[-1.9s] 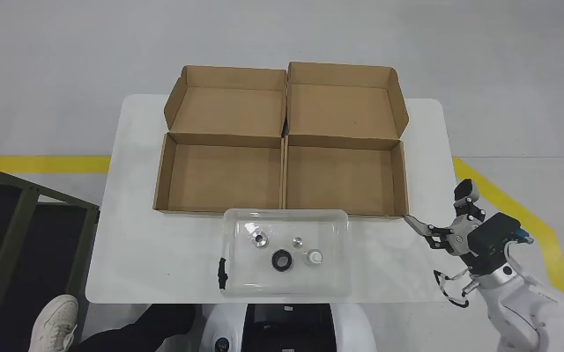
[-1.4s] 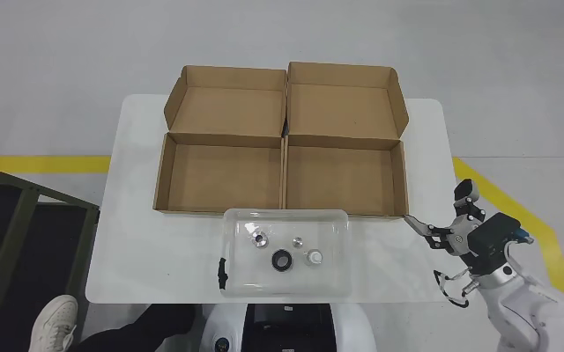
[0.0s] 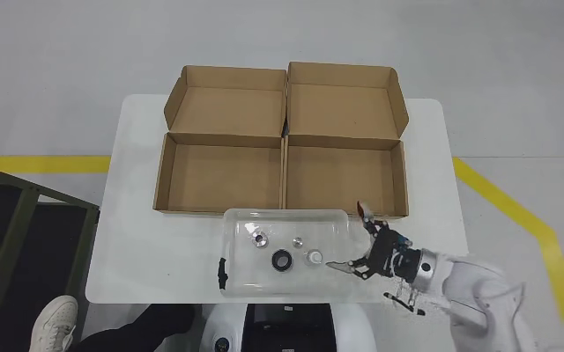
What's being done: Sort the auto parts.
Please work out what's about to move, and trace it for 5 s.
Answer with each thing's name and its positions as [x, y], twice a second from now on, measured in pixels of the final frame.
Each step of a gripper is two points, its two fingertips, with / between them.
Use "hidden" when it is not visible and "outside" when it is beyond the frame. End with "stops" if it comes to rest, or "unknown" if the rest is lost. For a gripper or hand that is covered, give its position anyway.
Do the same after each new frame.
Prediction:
white spray bottle: [313, 257] [313, 257] [313, 257] [313, 257] [312, 256] [315, 251] [306, 225] [306, 200] [317, 174] [314, 169] [309, 169]
robot's right gripper: [327, 267]/[353, 205] [308, 288]/[323, 224] [309, 289]/[321, 229] [309, 278]/[320, 231] [308, 263]/[312, 246] [308, 259]/[312, 241] [305, 232]/[312, 212] [294, 206]/[301, 186] [314, 176]/[320, 152] [311, 177]/[317, 154] [302, 171]/[311, 154]

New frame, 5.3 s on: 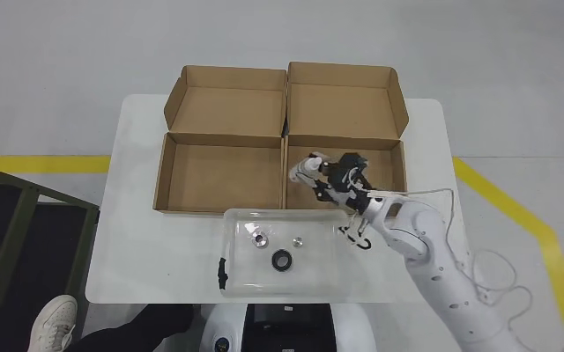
robot's right gripper: [297, 173]/[307, 159] [300, 174]/[311, 162] [299, 174]/[309, 163] [292, 188]/[319, 157] [286, 218]/[318, 165] [281, 283]/[295, 217] [295, 276]/[304, 215] [299, 262]/[302, 229] [296, 255]/[299, 228] [294, 244]/[295, 238] [292, 240]/[293, 233]

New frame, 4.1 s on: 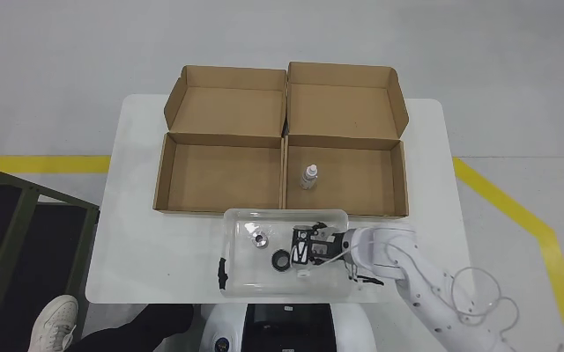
small silver-topped part: hidden hidden hidden [285, 219] [300, 207] [312, 196] [325, 184] [340, 175] [345, 177] hidden hidden
robot's right gripper: [295, 255]/[298, 228] [294, 244]/[295, 238] [289, 240]/[290, 233] [280, 221]/[282, 212] [299, 212]/[301, 201] [309, 201]/[312, 190] [311, 190]/[314, 182] [332, 175]/[336, 170] [338, 175]/[342, 171] [329, 177]/[333, 173] [325, 178]/[329, 173]

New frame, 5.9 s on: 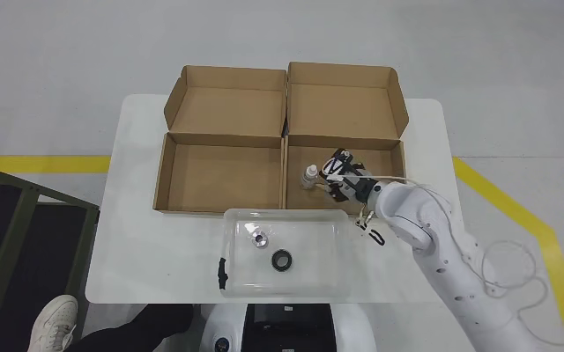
black cylindrical sleeve: [282, 260] [282, 260] [282, 260] [282, 260] [282, 260] [281, 259] [278, 257] [274, 252] [263, 239] [260, 224] [261, 209]
robot's right gripper: [316, 188]/[340, 158] [308, 230]/[330, 182] [299, 280]/[310, 220] [290, 288]/[295, 232] [284, 284]/[288, 234] [280, 275]/[284, 238] [277, 270]/[280, 244] [270, 271]/[273, 242] [256, 257]/[261, 226] [250, 239]/[258, 205] [252, 221]/[260, 185]

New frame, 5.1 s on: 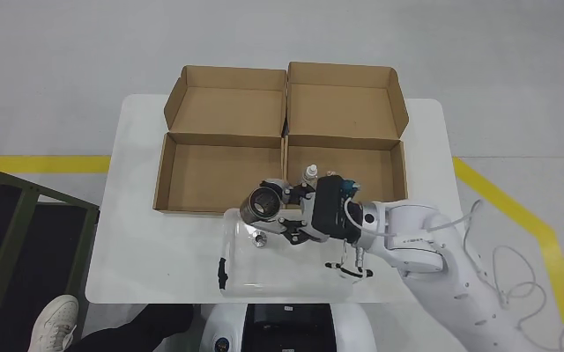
black cylindrical sleeve: [261, 206] [256, 202] [246, 190] [231, 182] [227, 181] hidden hidden [230, 180] stops
robot's right gripper: [253, 223]/[261, 187] [247, 219]/[257, 190] [237, 203]/[248, 176] [223, 195]/[234, 171] [214, 190]/[224, 167] [217, 185]/[227, 164] [218, 192]/[233, 163] [202, 224]/[220, 165] [234, 273]/[242, 205] [258, 285]/[261, 220] [260, 279]/[264, 220]

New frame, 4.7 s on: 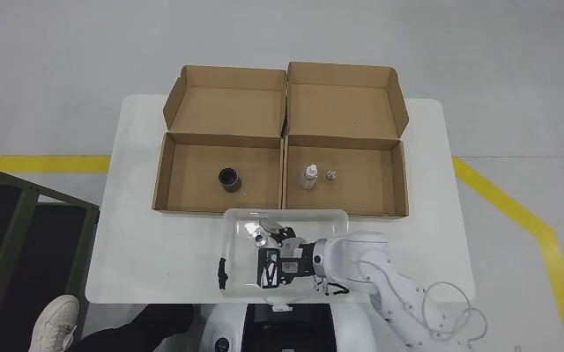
silver metal bushing: [260, 238] [260, 238] hidden hidden [248, 247] [241, 233] [234, 212] [242, 199] [243, 197] [240, 199] [240, 191]
robot's right gripper: [260, 285]/[262, 223] [258, 273]/[262, 221] [254, 260]/[258, 224] [251, 248]/[253, 232] [245, 255]/[247, 236] [230, 248]/[233, 224] [222, 222]/[228, 194] [228, 210]/[235, 181] [230, 208]/[237, 184] [229, 210]/[235, 190] [232, 191]/[239, 175]

